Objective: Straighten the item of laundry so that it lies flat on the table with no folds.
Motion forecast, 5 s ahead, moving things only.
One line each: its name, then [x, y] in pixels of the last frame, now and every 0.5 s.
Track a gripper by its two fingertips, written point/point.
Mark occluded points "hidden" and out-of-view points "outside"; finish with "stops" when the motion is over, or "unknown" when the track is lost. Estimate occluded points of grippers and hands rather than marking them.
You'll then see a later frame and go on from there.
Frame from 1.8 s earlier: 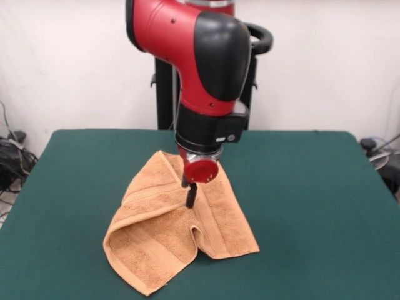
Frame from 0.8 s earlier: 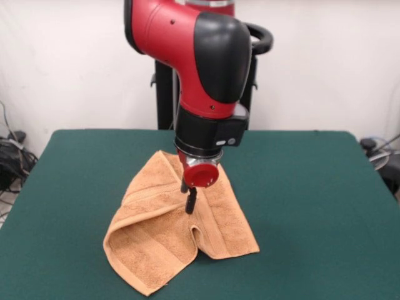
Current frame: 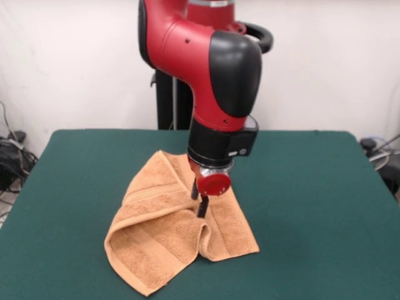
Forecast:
gripper: [197, 214]/[192, 200] [201, 219]/[196, 205] [208, 213]/[203, 199] [212, 180]/[206, 168] [206, 171]/[200, 159] [201, 180]/[195, 168] [200, 190]/[194, 177] [208, 191]/[201, 178] [236, 190]/[227, 178] [236, 190]/[226, 178] [218, 189]/[211, 176]

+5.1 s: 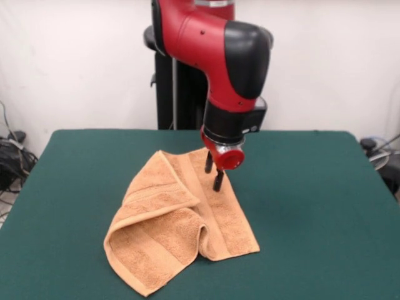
orange towel: [178, 219] [178, 219] [179, 219] [179, 219] [181, 219] [211, 219] [215, 225] [216, 230] [215, 230] [215, 229] [216, 226]
gripper: [214, 188]/[208, 175] [212, 195]/[206, 182] [211, 195]/[210, 193] [210, 194]/[210, 194] [213, 187]/[213, 187] [243, 158]/[243, 158] [263, 179]/[263, 179] [263, 209]/[263, 209] [257, 214]/[257, 214] [235, 204]/[231, 194] [194, 192]/[192, 178]

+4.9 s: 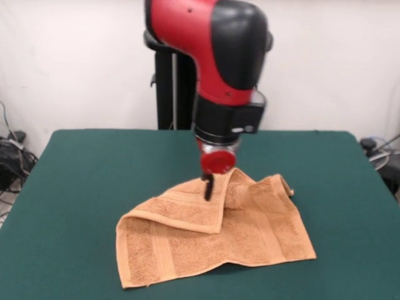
orange towel: [216, 226] [216, 226] [216, 226] [216, 226] [214, 225] [212, 226] [204, 230] [201, 231] stops
gripper: [213, 199]/[209, 185] [183, 185]/[182, 172] [181, 190]/[179, 176] [179, 195]/[176, 181] [175, 202]/[172, 188] [166, 208]/[164, 194] [156, 214]/[154, 199] [149, 220]/[147, 205] [151, 210]/[149, 194] [150, 205]/[148, 189] [147, 229]/[145, 212]

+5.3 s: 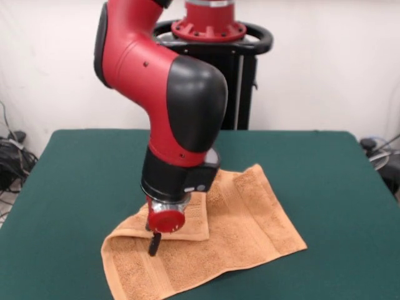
gripper: [148, 248]/[146, 230] [156, 262]/[153, 244] [175, 268]/[171, 249] [198, 269]/[191, 250] [200, 264]/[193, 244] [202, 248]/[194, 230] [217, 244]/[209, 226] [229, 241]/[220, 223] [221, 216]/[215, 200] [215, 200]/[210, 184] [213, 205]/[209, 188]

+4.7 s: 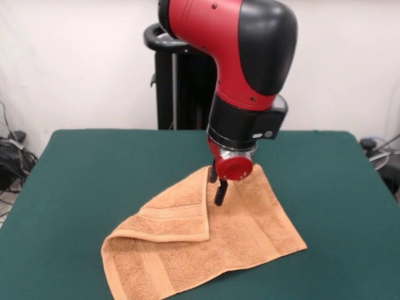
orange towel: [201, 231] [201, 231] [200, 231] [199, 230] [198, 229] [198, 229] [198, 229] [198, 229] [199, 227] [210, 217] [207, 191]
gripper: [214, 200]/[209, 184] [213, 210]/[208, 194] [207, 218]/[203, 202] [197, 221]/[193, 204] [186, 228]/[183, 211] [186, 228]/[183, 211] [183, 224]/[183, 224] [183, 224]/[183, 224] [190, 195]/[190, 195] [195, 141]/[195, 141] [179, 113]/[179, 113]

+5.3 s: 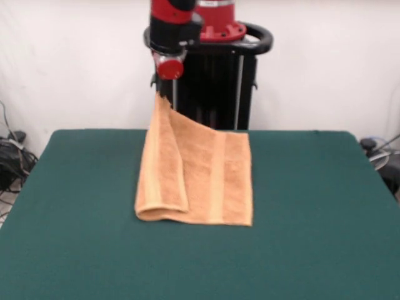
orange towel: [192, 169] [173, 146] [171, 147] [170, 144] [165, 128] [152, 90] [142, 81] [139, 91] [147, 120] [185, 161] [207, 179]
gripper: [163, 96]/[163, 96] [149, 78]/[149, 78] [158, 83]/[158, 83] [155, 82]/[155, 82] [145, 60]/[145, 60] [152, 2]/[152, 2] outside outside [149, 15]/[149, 15] [205, 48]/[205, 48] [254, 78]/[254, 78]

